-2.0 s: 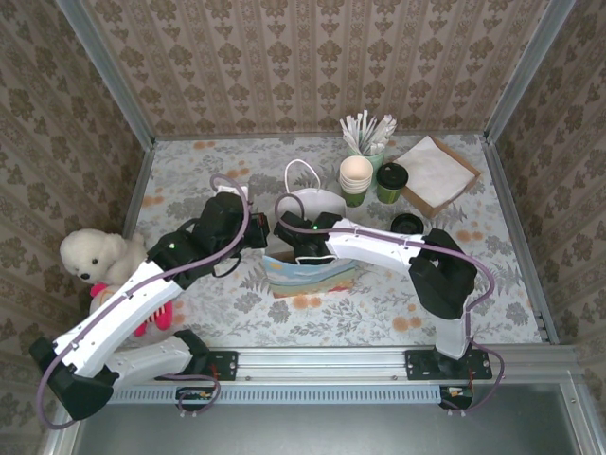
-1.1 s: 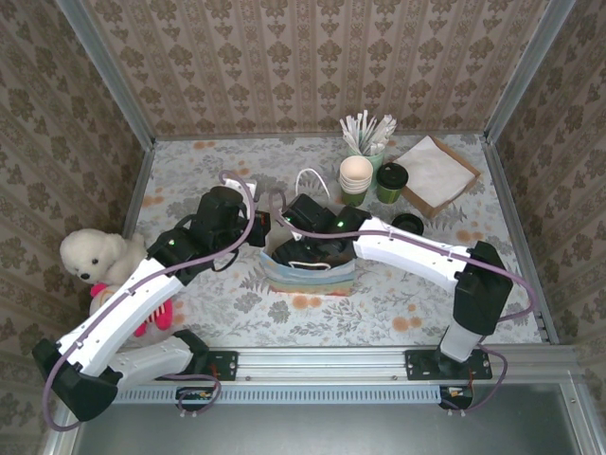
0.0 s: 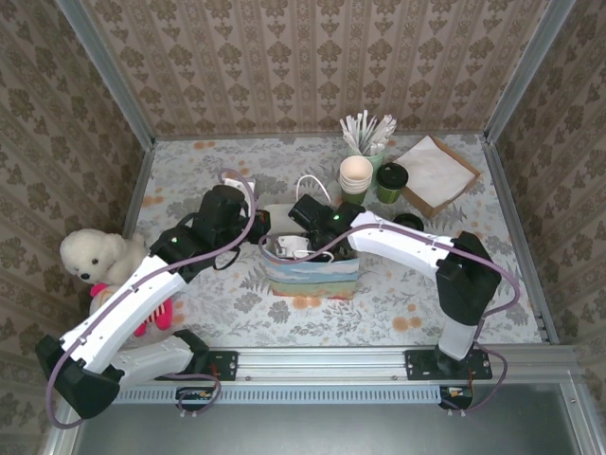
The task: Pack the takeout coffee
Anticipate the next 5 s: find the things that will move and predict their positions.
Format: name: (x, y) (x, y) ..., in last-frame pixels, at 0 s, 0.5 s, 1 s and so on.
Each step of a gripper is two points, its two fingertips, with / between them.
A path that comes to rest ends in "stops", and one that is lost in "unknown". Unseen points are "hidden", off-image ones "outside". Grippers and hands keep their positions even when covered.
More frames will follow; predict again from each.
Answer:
robot's right gripper: (305, 268)/(305, 267) (311, 272)/(311, 271) (312, 269)/(312, 269) (313, 275)/(313, 274) (309, 269)/(309, 266) (310, 275)/(309, 269) (310, 277)/(309, 269) (308, 277)/(307, 260) (299, 261)/(302, 226) (311, 225)/(327, 185) (321, 213)/(334, 188)

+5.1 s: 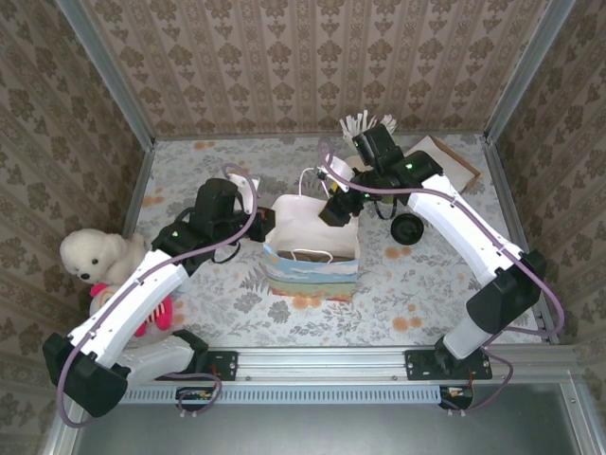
colorful paper bag: (312, 248) (313, 248) (306, 248) (303, 243) (299, 235) stops
brown cardboard cup carrier: (311, 267) (312, 267) (305, 262) (302, 253) (297, 245) stops
robot's left gripper: (274, 215)/(274, 215) (277, 211)/(278, 211) (270, 189)/(283, 190) (223, 181)/(257, 174) (207, 195)/(242, 183) (209, 198)/(243, 186) (207, 197)/(242, 185) (201, 200)/(235, 186) (199, 202)/(233, 189) (197, 206)/(231, 192) (196, 209)/(229, 194)
robot's right gripper: (320, 215)/(331, 193) (322, 213)/(323, 210) (322, 215)/(323, 214) (324, 215)/(325, 215) (324, 212)/(324, 212) (316, 206)/(318, 205) (314, 210)/(329, 206) (347, 183)/(381, 174) (392, 183)/(422, 186) (389, 169)/(416, 168) (381, 176)/(406, 174)

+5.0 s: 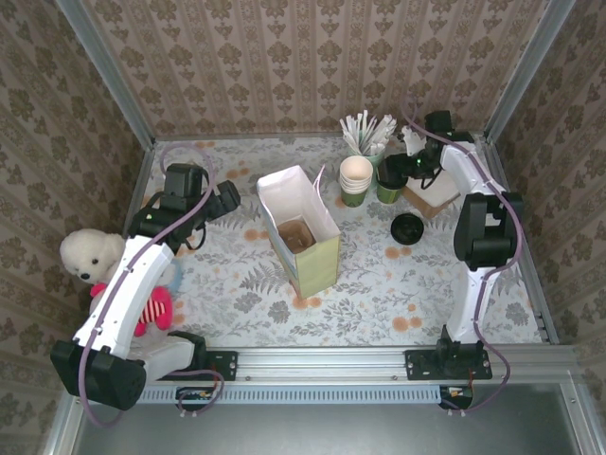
green coffee cup with black lid: (390, 183) (391, 182) (387, 203) (373, 223) (375, 235) (377, 246) (377, 251) stops
robot's left gripper: (196, 209)/(229, 194) (195, 212)/(228, 197) (197, 211)/(230, 196) (187, 226)/(218, 206) (190, 223)/(219, 202) (190, 223)/(219, 202) (187, 222)/(215, 201) (185, 224)/(213, 202) stops
robot's right gripper: (381, 176)/(407, 174) (382, 177)/(403, 177) (378, 196)/(399, 199) (363, 218)/(385, 218) (367, 242)/(389, 243) (366, 249)/(397, 249) (364, 240)/(399, 242) (361, 244)/(396, 243) (359, 250)/(394, 248) (363, 256)/(398, 251) (362, 256)/(397, 251)

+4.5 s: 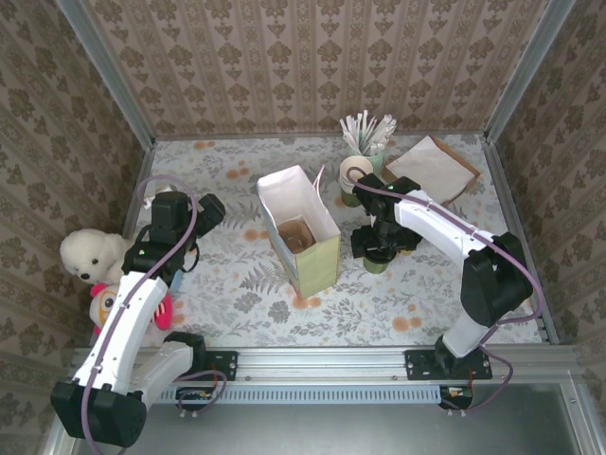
green coffee cup with black lid: (378, 252) (377, 252) (377, 251) (377, 250) (379, 245) (387, 237) hidden (327, 157) (318, 173) (304, 198) hidden
robot's left gripper: (184, 226)/(212, 204) (183, 226)/(211, 204) (184, 227)/(212, 205) (183, 227)/(211, 205) (184, 222)/(214, 202) (188, 208)/(220, 193) (199, 195)/(233, 186) (244, 195)/(273, 194) (256, 197)/(264, 196) (250, 204)/(255, 203) (254, 208)/(255, 207)
robot's right gripper: (363, 256)/(398, 251) (362, 256)/(397, 251) (361, 255)/(395, 251) (365, 255)/(393, 250) (367, 249)/(395, 242) (374, 244)/(404, 238) (368, 220)/(401, 213) (337, 167)/(372, 157) (295, 186)/(330, 171) (283, 214)/(316, 200) (280, 223)/(311, 210)

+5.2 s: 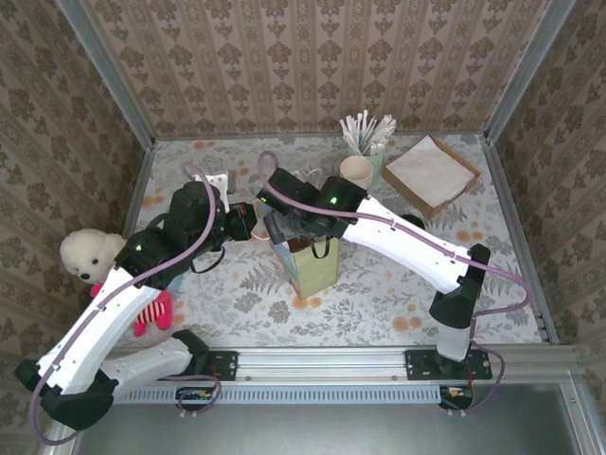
robot's left gripper: (253, 211)/(253, 211) (246, 217)/(246, 217) (237, 221)/(237, 221) (252, 218)/(253, 218) (216, 195)/(241, 196) (250, 186)/(273, 195) (264, 186)/(275, 192) (270, 189)/(273, 190) (272, 188)/(272, 188) (277, 186)/(277, 186) (280, 186)/(280, 186)
robot's right gripper: (279, 226)/(310, 214) (283, 225)/(314, 215) (284, 227)/(314, 218) (288, 233)/(318, 223) (297, 245)/(325, 229) (303, 250)/(328, 231) (298, 245)/(325, 227) (296, 234)/(324, 217) (299, 244)/(326, 226) (301, 244)/(326, 225) (305, 248)/(328, 228)

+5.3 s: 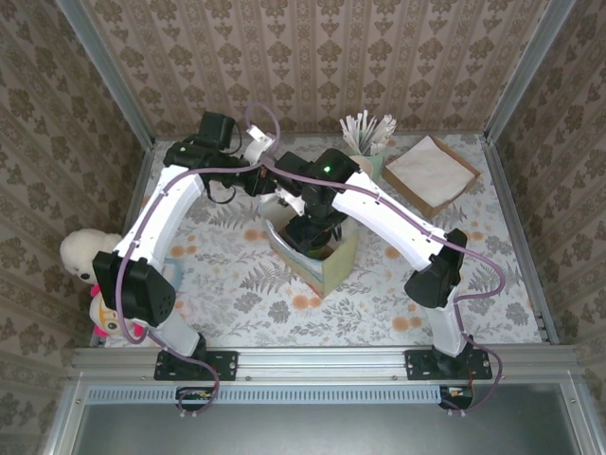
robot's right gripper: (303, 246)/(327, 227) (306, 249)/(329, 230) (316, 254)/(338, 235) (321, 261)/(343, 242) (319, 262)/(341, 244) (315, 260)/(337, 243) (311, 258)/(334, 241) (309, 253)/(331, 236) (310, 255)/(333, 238) stops

